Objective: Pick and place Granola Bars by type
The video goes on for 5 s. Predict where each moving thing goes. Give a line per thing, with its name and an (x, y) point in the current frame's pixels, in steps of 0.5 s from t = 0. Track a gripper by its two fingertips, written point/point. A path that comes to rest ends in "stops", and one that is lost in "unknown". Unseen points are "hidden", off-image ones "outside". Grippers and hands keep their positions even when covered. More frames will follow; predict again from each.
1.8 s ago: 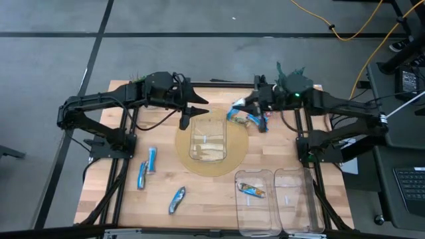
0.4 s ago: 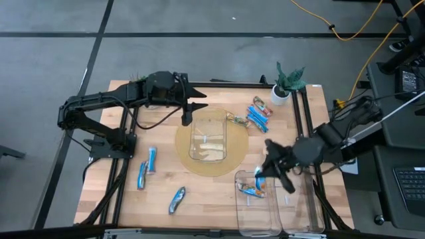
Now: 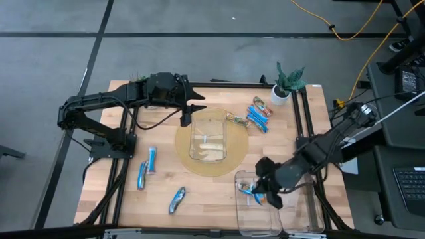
blue and orange granola bar: (258, 195) (253, 199) (255, 204) stops
robot's left gripper: (205, 99)/(206, 106) (204, 100)/(205, 108) (202, 102)/(203, 109) (202, 102)/(203, 109) (202, 102)/(203, 109) (197, 104)/(197, 110) (184, 117)/(185, 123) (183, 128)/(184, 134) (181, 148)/(184, 154) (182, 176)/(186, 181) (173, 200)/(178, 204)
robot's right gripper: (253, 193)/(253, 191) (251, 199)/(251, 197) (250, 202)/(251, 201) (252, 206)/(253, 204) (252, 207)/(254, 203) (258, 208)/(263, 199) (260, 175)/(266, 165) (255, 142)/(259, 131) (251, 130)/(252, 117) (252, 128)/(250, 114) (251, 126)/(249, 113)

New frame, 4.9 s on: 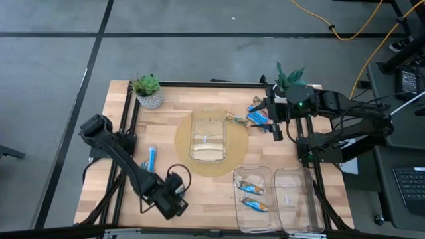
blue and silver granola bar: (177, 200) (177, 200) (177, 200) (177, 200) (177, 200) (177, 199) (181, 195) (188, 180) (193, 155) (195, 129) (187, 106)
robot's left gripper: (174, 197)/(179, 201) (172, 204)/(180, 209) (167, 198)/(176, 203) (165, 196)/(174, 201) (167, 198)/(176, 203) (172, 200)/(174, 201) (176, 195)/(177, 196) (193, 186)/(194, 187) (199, 168)/(200, 169) (192, 133)/(193, 134) (183, 109)/(184, 110)

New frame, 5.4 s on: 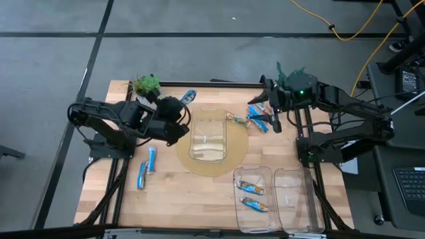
blue and silver granola bar: (185, 101) (206, 96) (216, 94) (219, 104) (217, 117) (211, 122) (209, 125) (209, 129) stops
robot's left gripper: (181, 102)/(182, 104) (202, 100)/(203, 102) (212, 93)/(213, 94) (217, 110)/(217, 111) (211, 119)/(211, 120) (205, 123)/(206, 124) (204, 128)/(205, 129) (204, 132)/(205, 133) (204, 131)/(206, 134) (209, 125)/(211, 130) (193, 117)/(195, 122)
robot's right gripper: (250, 117)/(248, 104) (249, 116)/(248, 103) (250, 117)/(248, 103) (250, 118)/(248, 105) (254, 117)/(254, 105) (261, 111)/(262, 98) stops

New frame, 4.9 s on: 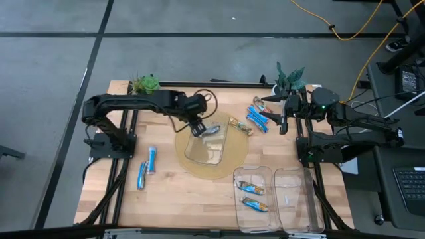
robot's left gripper: (198, 118)/(200, 122) (175, 126)/(178, 130) (164, 138)/(168, 142) (152, 149)/(156, 152) (149, 154)/(155, 159) (148, 155)/(157, 161) (150, 158)/(157, 163) (154, 161)/(156, 162) (155, 162)/(155, 162) (158, 159)/(158, 159) (160, 140)/(161, 140)

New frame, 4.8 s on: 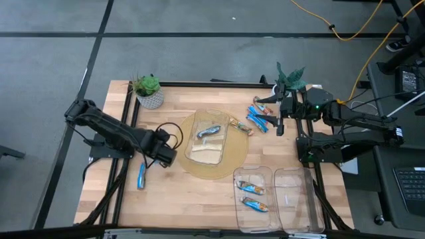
blue and red granola bar: hidden (175, 129) (201, 121) (209, 115) (211, 113) (212, 111) (214, 110) (216, 110) (218, 110) (218, 110) (224, 113)
robot's left gripper: (157, 150)/(157, 150) (175, 129)/(175, 129) (200, 120)/(200, 120) (208, 115)/(208, 115) (210, 114)/(210, 114) (212, 113)/(212, 113) (214, 109)/(214, 109) (216, 108)/(216, 109) (218, 108)/(218, 109) (217, 106)/(218, 111) (207, 100)/(210, 110)
robot's right gripper: (256, 115)/(257, 102) (256, 115)/(257, 102) (255, 117)/(255, 104) (245, 118)/(244, 105) (229, 117)/(227, 99) (223, 112)/(219, 96) (220, 112)/(216, 96) (219, 109)/(215, 98) (218, 107)/(216, 101) (218, 106)/(217, 102) (221, 110)/(219, 105)

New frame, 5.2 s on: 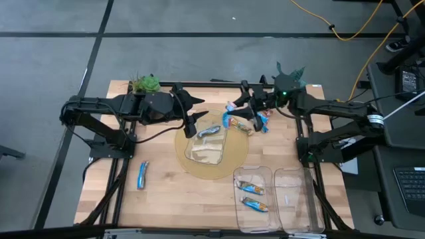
blue and red granola bar: (228, 115) (260, 128) (279, 142) (291, 157) hidden hidden hidden hidden hidden hidden hidden
robot's left gripper: (205, 101)/(208, 111) (202, 99)/(205, 109) (201, 94)/(205, 104) (202, 96)/(206, 106) (202, 100)/(206, 109) (201, 101)/(204, 110) (202, 104)/(205, 113) (203, 108)/(205, 117) (202, 107)/(205, 117) (196, 109)/(199, 117) (172, 117)/(176, 124)
robot's right gripper: (228, 112)/(226, 107) (260, 127)/(258, 122) (277, 135)/(276, 131) (285, 156)/(285, 153) (289, 168)/(291, 165) (291, 182)/(293, 179) (288, 188)/(290, 185) (291, 188)/(293, 185) (290, 188)/(295, 183) (290, 185)/(297, 178) (283, 158)/(288, 150)

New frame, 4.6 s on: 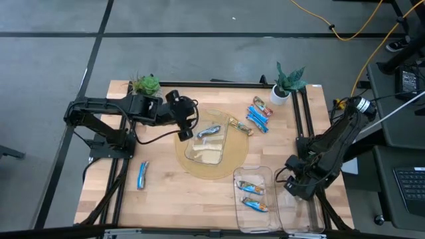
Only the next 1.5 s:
robot's left gripper: (193, 110)/(196, 118) (170, 119)/(174, 126) (162, 129)/(167, 135) (150, 147)/(156, 152)
robot's right gripper: (291, 181)/(297, 173) (281, 152)/(286, 144) (273, 132)/(278, 122) (264, 121)/(267, 111)

